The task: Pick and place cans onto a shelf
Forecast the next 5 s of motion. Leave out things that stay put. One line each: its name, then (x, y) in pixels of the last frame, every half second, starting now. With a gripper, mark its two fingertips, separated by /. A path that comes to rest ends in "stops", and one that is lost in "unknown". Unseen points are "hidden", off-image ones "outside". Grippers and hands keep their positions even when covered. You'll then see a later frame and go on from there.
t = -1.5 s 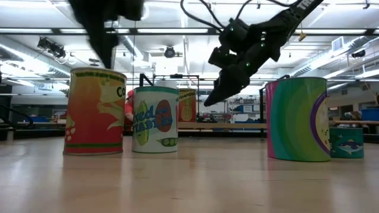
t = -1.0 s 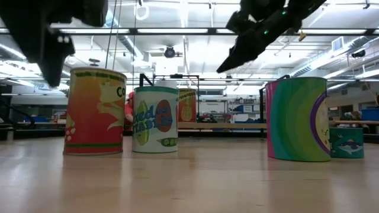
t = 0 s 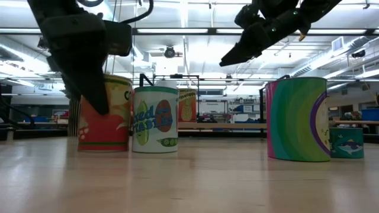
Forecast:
red and yellow corn can: (105, 113) (149, 92) (194, 71) (220, 79) (220, 96) (219, 97) (219, 97) (217, 98) stops
robot's left gripper: (101, 120)/(104, 113) (140, 101)/(145, 97) (191, 76)/(195, 72) (216, 82)/(225, 80) (217, 99)/(227, 96) (214, 100)/(224, 98) (215, 100)/(225, 96) (214, 101)/(224, 97) (209, 102)/(220, 100) (209, 102)/(220, 100) (211, 100)/(222, 99)
robot's right gripper: (222, 61)/(220, 65) (224, 66)/(222, 69) (223, 67)/(218, 71) (243, 60)/(247, 58) (247, 55)/(251, 55) (247, 52)/(249, 54) stops

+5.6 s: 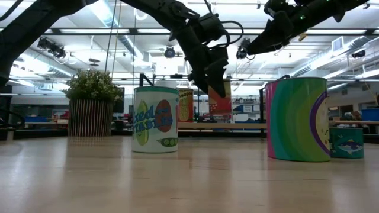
red and yellow corn can: (220, 97) (219, 102) (216, 105) stops
robot's left gripper: (215, 98)/(225, 97) (214, 99)/(226, 97) (210, 98)/(222, 100) (206, 93)/(215, 97) (201, 84)/(210, 87) (197, 84)/(207, 92) (196, 84)/(206, 92) (195, 84)/(205, 92) (193, 83)/(202, 93) (196, 84)/(205, 92) (197, 84)/(206, 92)
robot's right gripper: (246, 49)/(248, 54) (246, 49)/(247, 54) (247, 50)/(248, 54) (247, 53)/(248, 57) (238, 80)/(241, 80) (235, 87)/(242, 83) (228, 97)/(235, 92) (223, 93)/(226, 91) (232, 96)/(235, 91) (234, 92)/(242, 86) (226, 105)/(233, 98)

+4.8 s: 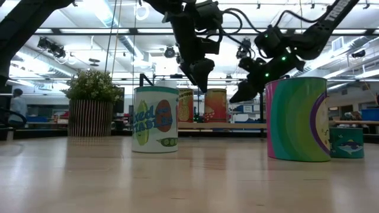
robot's left gripper: (197, 85)/(206, 93) (196, 83)/(206, 92) (193, 82)/(203, 92) (196, 87)/(205, 94) (195, 86)/(205, 94) (192, 86)/(202, 94) (192, 80)/(201, 88) (196, 88)/(208, 94) (191, 87)/(202, 95) (188, 84)/(198, 92) (179, 68)/(187, 74)
robot's right gripper: (230, 101)/(238, 95) (227, 106)/(233, 100) (228, 110)/(233, 103) (232, 100)/(239, 91) (227, 107)/(233, 100) (229, 109)/(234, 100) (234, 106)/(239, 97) (228, 99)/(235, 92) (227, 100)/(232, 93) (229, 101)/(236, 94) (221, 92)/(229, 87)

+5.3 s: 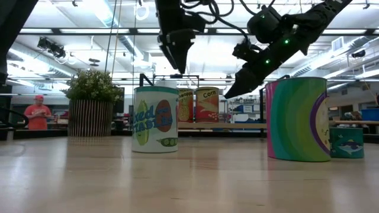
robot's left gripper: (176, 70)/(184, 74) (170, 80)/(173, 88) (168, 70)/(178, 74) (170, 59)/(179, 59) (160, 66)/(172, 61) (156, 69)/(169, 66) (152, 70)/(165, 69) (140, 63)/(152, 61) (109, 75)/(127, 76) (113, 103)/(130, 99) (125, 115)/(143, 106)
robot's right gripper: (226, 97)/(232, 92) (229, 98)/(231, 90) (220, 89)/(226, 82) (217, 100)/(224, 88) (207, 98)/(217, 85) (205, 99)/(215, 86) (207, 100)/(216, 87) (210, 94)/(217, 81) (210, 79)/(218, 68) (208, 75)/(215, 64) (208, 75)/(215, 64)

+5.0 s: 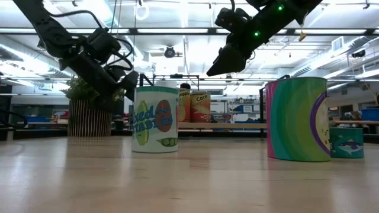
white mixed vegetables can: (155, 120) (155, 120) (155, 120) (155, 120) (147, 119) (144, 119) (156, 119) (180, 112) (211, 97) stops
robot's left gripper: (125, 115)/(143, 106) (129, 112)/(146, 103) (120, 99)/(137, 92) (128, 94)/(143, 84) (120, 91)/(133, 85) (119, 82)/(130, 77) (120, 81)/(131, 74) stops
robot's right gripper: (208, 75)/(215, 64) (210, 76)/(215, 65) (199, 69)/(198, 71) (191, 84)/(185, 87) (178, 113)/(175, 113) (162, 108)/(158, 105) (144, 104)/(144, 101) (182, 99)/(180, 95) (209, 84)/(213, 81) (205, 92)/(211, 88) (204, 90)/(212, 85)

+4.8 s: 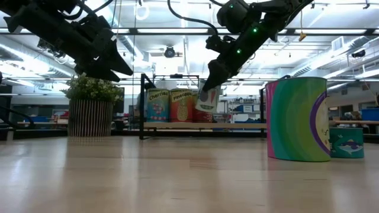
white mixed vegetables can: (208, 96) (212, 96) (210, 97) (207, 105) stops
green and pink striped can: (298, 119) (298, 119) (298, 119) (298, 119) (298, 119) (298, 119) (298, 119) (298, 119) (298, 119) (294, 119) (290, 120)
robot's right gripper: (204, 90)/(212, 85) (207, 91)/(215, 85) (206, 91)/(214, 86) (202, 100)/(209, 95) (202, 101)/(211, 95) (202, 89)/(208, 82) (225, 58)/(215, 73) (278, 39)/(239, 60) (349, 97)/(301, 95) (329, 105)/(280, 105) (299, 108)/(265, 106)

